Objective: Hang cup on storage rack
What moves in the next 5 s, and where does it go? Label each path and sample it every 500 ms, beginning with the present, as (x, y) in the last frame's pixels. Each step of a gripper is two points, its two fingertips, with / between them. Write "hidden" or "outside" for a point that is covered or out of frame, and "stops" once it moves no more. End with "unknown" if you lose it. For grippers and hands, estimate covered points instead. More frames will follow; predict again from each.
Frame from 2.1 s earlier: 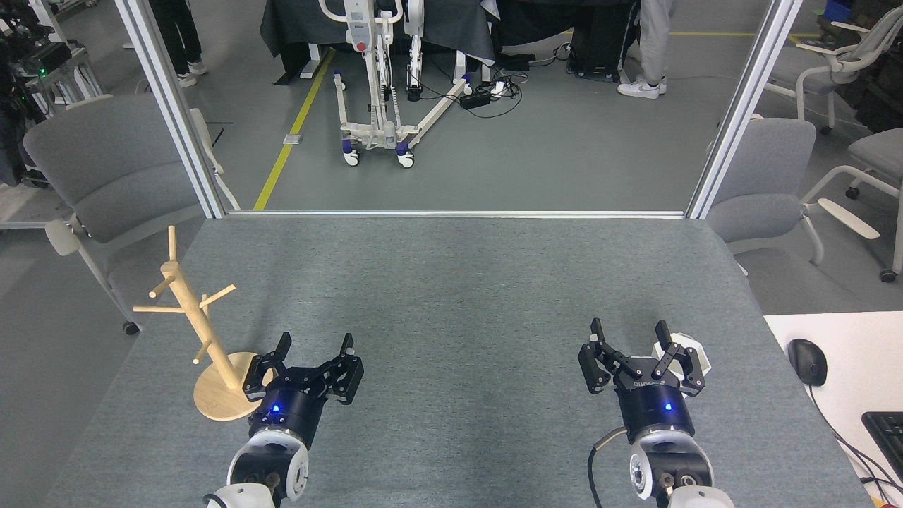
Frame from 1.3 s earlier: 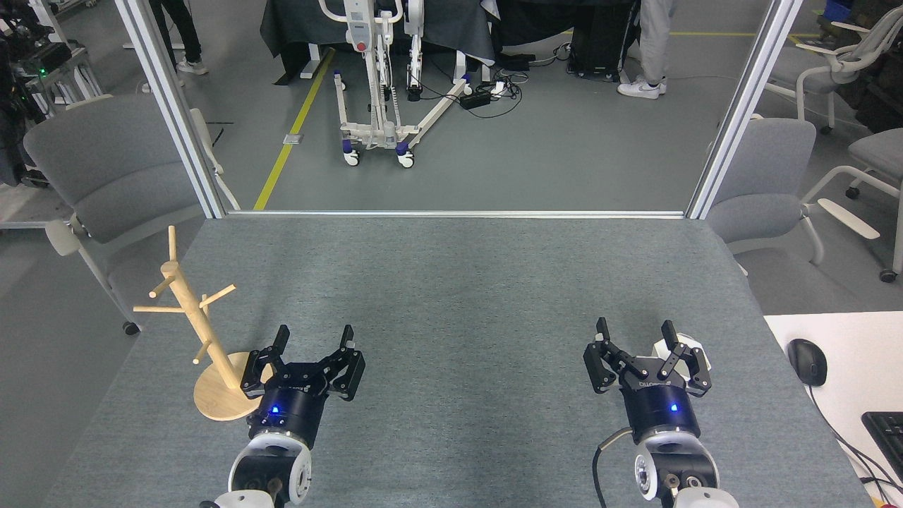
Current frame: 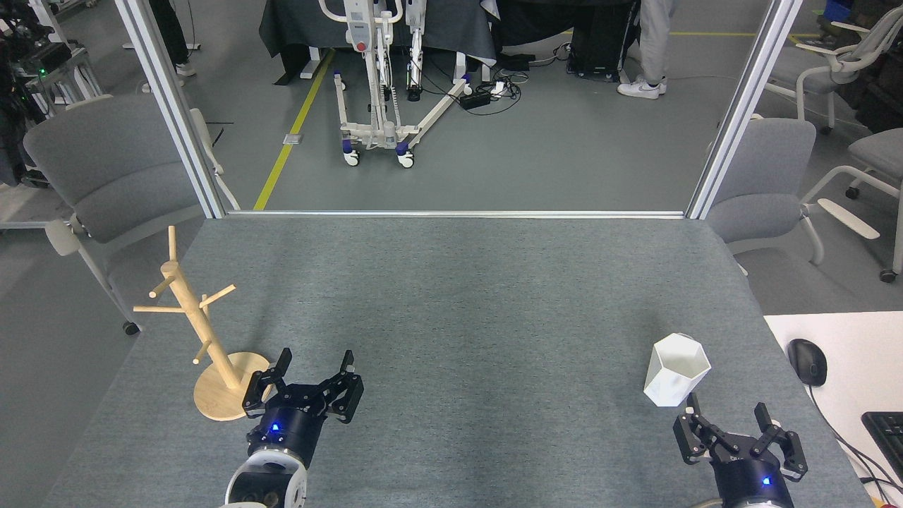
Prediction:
robot's right gripper: (759, 408)/(696, 399) (746, 402)/(684, 393) (726, 384)/(667, 377) (721, 377)/(663, 370) (718, 374)/(661, 367) (718, 369)/(662, 362) (712, 365)/(657, 359) (703, 362)/(649, 357) (707, 352)/(653, 347) (705, 353)/(651, 347) (698, 356)/(645, 350)

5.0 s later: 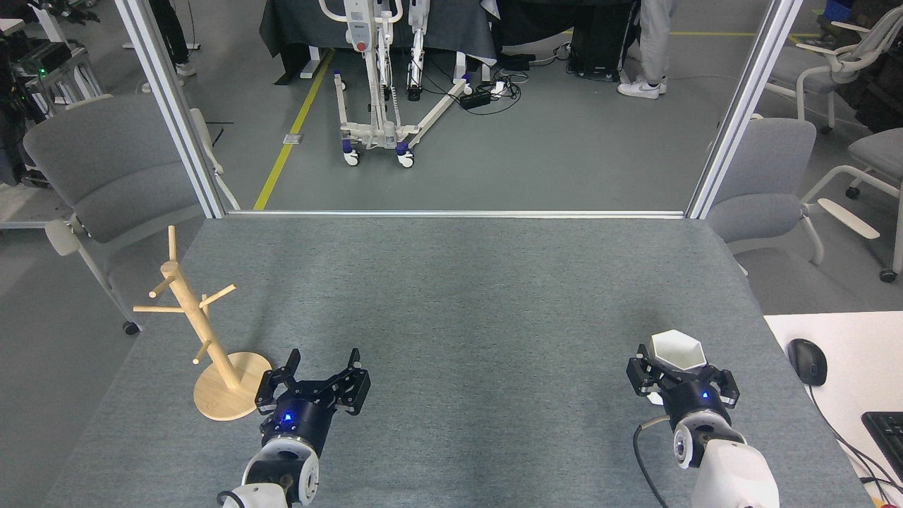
white hexagonal cup: (672, 367) (666, 363) (663, 359) (667, 344) (693, 293) (704, 259) (662, 263) (605, 275) (568, 290) (555, 298) (553, 297)
robot's left gripper: (303, 350)/(356, 350) (301, 348)/(355, 347) (294, 338)/(349, 339) (291, 334)/(348, 335) (323, 340)/(381, 349) (403, 329)/(459, 355) (489, 323)/(540, 364) (503, 306)/(551, 351) (529, 290)/(575, 337) (530, 308)/(572, 356) (530, 295)/(569, 338)
robot's right gripper: (698, 356)/(645, 350) (673, 343)/(660, 342) (664, 340)/(663, 340) (667, 327)/(667, 327) (694, 274)/(694, 274) (712, 232)/(712, 232) (670, 239)/(670, 239) (619, 250)/(619, 250) (566, 280)/(566, 280) (559, 283)/(559, 283) (558, 283)/(558, 283)

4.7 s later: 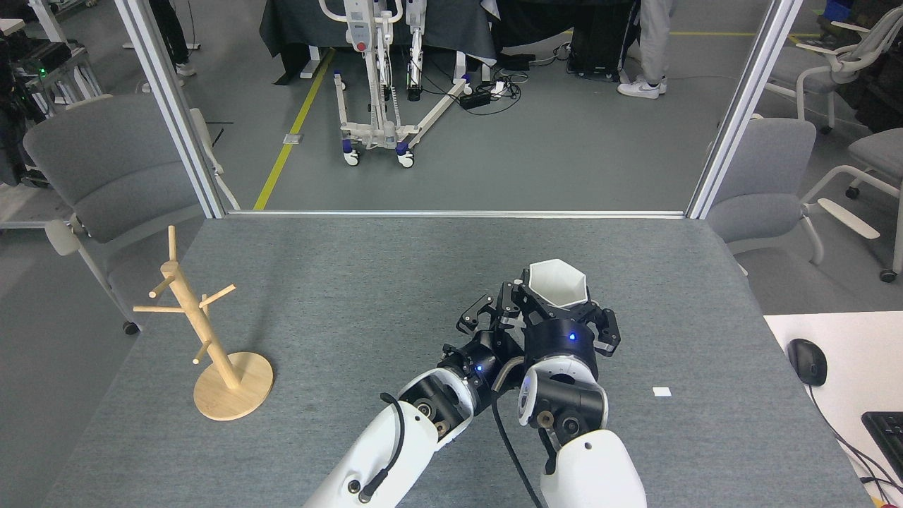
white hexagonal cup: (553, 298) (553, 297) (554, 298) (556, 298) (556, 296) (556, 299) (546, 317) (472, 343) (357, 374) (250, 408) (130, 415)
robot's left gripper: (530, 300)/(571, 347) (537, 301)/(562, 329) (552, 316)/(552, 316) (551, 320)/(551, 320) (553, 316)/(553, 316) (547, 320)/(547, 320) (548, 326)/(548, 326) (478, 350)/(478, 350) (367, 388)/(367, 388) (285, 426)/(285, 426) (158, 430)/(158, 430)
robot's right gripper: (557, 283)/(557, 283) (559, 283)/(559, 283) (558, 285)/(558, 285) (588, 305)/(527, 289) (578, 303)/(517, 292) (585, 277)/(522, 265) (612, 242)/(544, 226) (742, 251)/(680, 240) (743, 306)/(680, 302) (735, 337)/(673, 334) (729, 344)/(668, 340)

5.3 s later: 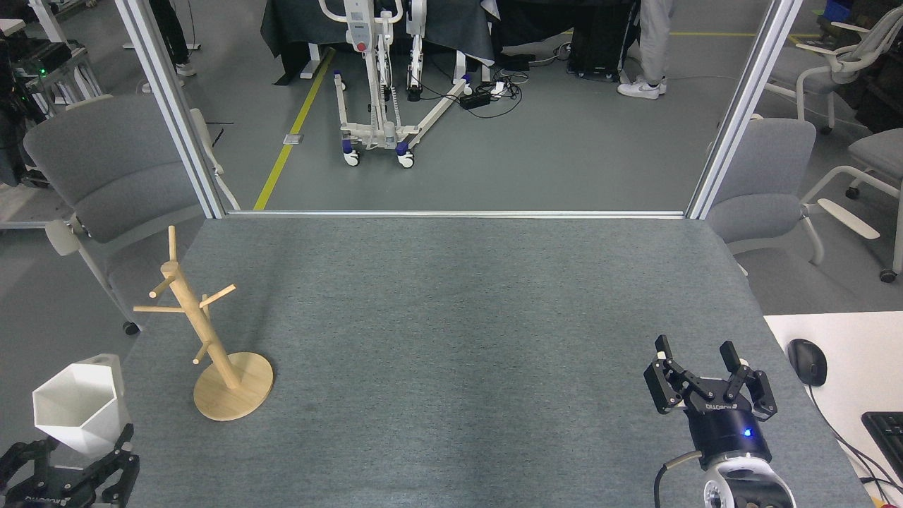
white hexagonal cup: (82, 408) (79, 350) (76, 341) (91, 335) (130, 339) (158, 340) (168, 324) (164, 347) stops
robot's left gripper: (109, 418)/(109, 418) (102, 359)/(102, 359) (96, 352)/(96, 352) (109, 341)/(109, 341) (144, 350)/(144, 350) (135, 355)/(189, 369) (137, 375)/(199, 388) (230, 386)/(285, 402) (338, 336)/(390, 352) (372, 273)/(428, 291) unknown
robot's right gripper: (725, 345)/(664, 341) (723, 347)/(663, 342) (722, 352)/(662, 347) (704, 346)/(646, 339) (699, 341)/(641, 335) (698, 339)/(641, 332) (698, 330)/(640, 324) (684, 334)/(625, 332) stops

